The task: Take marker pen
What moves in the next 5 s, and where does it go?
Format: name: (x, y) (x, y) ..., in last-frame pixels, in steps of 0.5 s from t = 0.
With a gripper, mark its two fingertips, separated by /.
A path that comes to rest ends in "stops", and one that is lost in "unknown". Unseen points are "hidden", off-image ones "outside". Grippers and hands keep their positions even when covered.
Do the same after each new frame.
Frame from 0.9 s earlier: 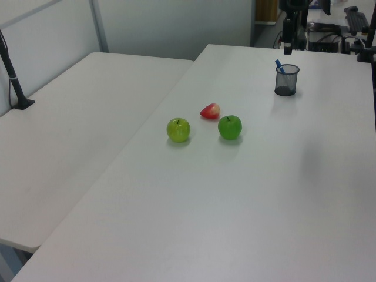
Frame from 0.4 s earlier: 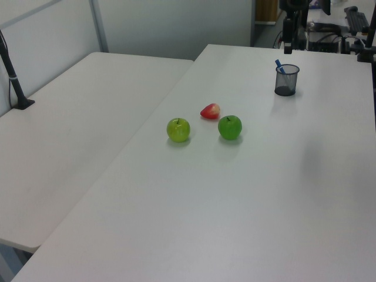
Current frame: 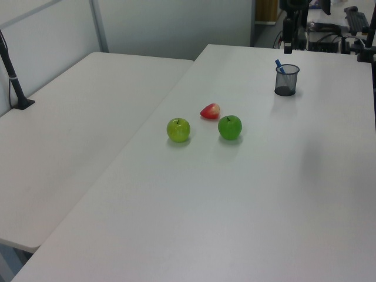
blue and white marker pen: (284, 75) (284, 75) (284, 75) (284, 75) (284, 75) (284, 75) (284, 75) (285, 75) (286, 75) (286, 72) (285, 57)
gripper: (293, 42)/(287, 53) (298, 34)/(290, 45) (310, 27)/(302, 36) (309, 27)/(300, 37) (295, 36)/(286, 46) (287, 48)/(277, 59) (281, 59)/(274, 67) (278, 63)/(275, 66) (278, 64)/(276, 66) (277, 61)/(275, 63) (276, 45)/(274, 47)

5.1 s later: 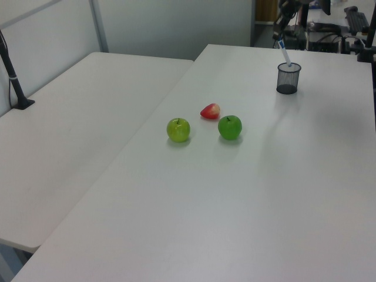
blue and white marker pen: (284, 52) (282, 34) (274, 52) (277, 77) (287, 104) (292, 129) (291, 148) (288, 156) (285, 161) stops
gripper: (276, 37)/(274, 39) (276, 13)/(274, 15) (265, 35)/(263, 37) (260, 62)/(259, 63) (270, 92)/(269, 95) (276, 118)/(275, 121) (270, 142)/(269, 145) (268, 145)/(268, 149) (269, 140)/(266, 151) (265, 130)/(261, 145) (267, 77)/(260, 90)

